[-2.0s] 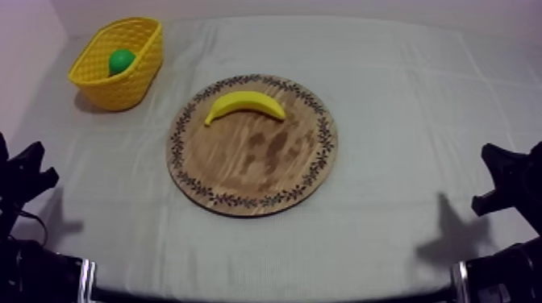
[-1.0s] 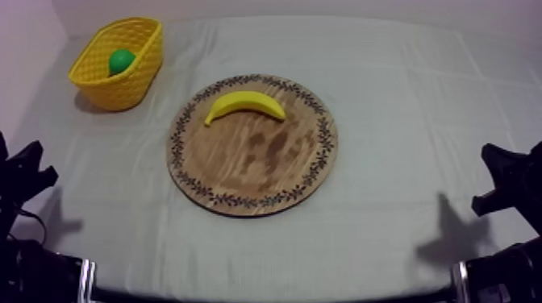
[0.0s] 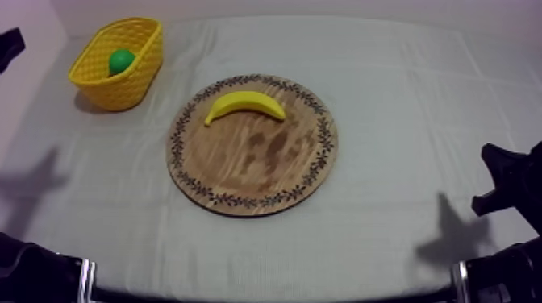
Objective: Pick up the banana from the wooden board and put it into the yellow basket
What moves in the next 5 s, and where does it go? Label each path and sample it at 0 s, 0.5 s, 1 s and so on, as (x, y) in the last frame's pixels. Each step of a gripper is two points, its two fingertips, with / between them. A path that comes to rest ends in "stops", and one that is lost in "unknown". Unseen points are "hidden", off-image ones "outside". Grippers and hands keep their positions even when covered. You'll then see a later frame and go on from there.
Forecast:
robot's left gripper: (19, 49)/(19, 49) outside outside outside (186, 16)/(186, 16) (181, 31)/(198, 51) (175, 44)/(198, 83) (197, 72)/(215, 109) (216, 88)/(231, 121) (226, 84)/(241, 114) (228, 89)/(241, 117)

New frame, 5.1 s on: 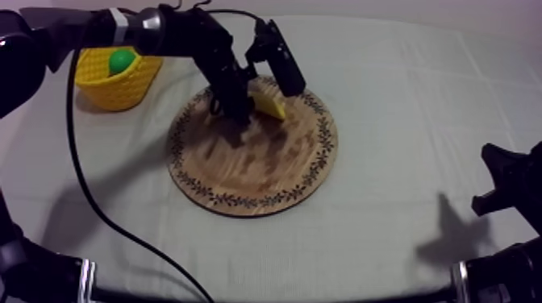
yellow banana: (246, 104) (246, 104) (247, 97) (229, 89) (187, 77) (130, 53) (78, 13) (96, 13) (110, 26) (122, 49) (131, 67)
robot's left gripper: (227, 90)/(240, 118) (228, 89)/(240, 116) (231, 90)/(240, 108) (218, 81)/(226, 97) (178, 74)/(186, 88) (103, 61)/(117, 71) (60, 18)/(76, 21) (84, 10)/(99, 11) (94, 29)/(109, 31) (90, 35)/(117, 37) (86, 20)/(91, 20)

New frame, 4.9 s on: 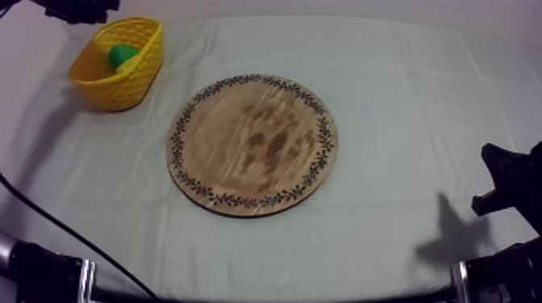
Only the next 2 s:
robot's left gripper: (90, 23)/(100, 24) (49, 23)/(50, 23) (28, 90)/(28, 90) (45, 148)/(45, 148) (44, 151)/(44, 151)

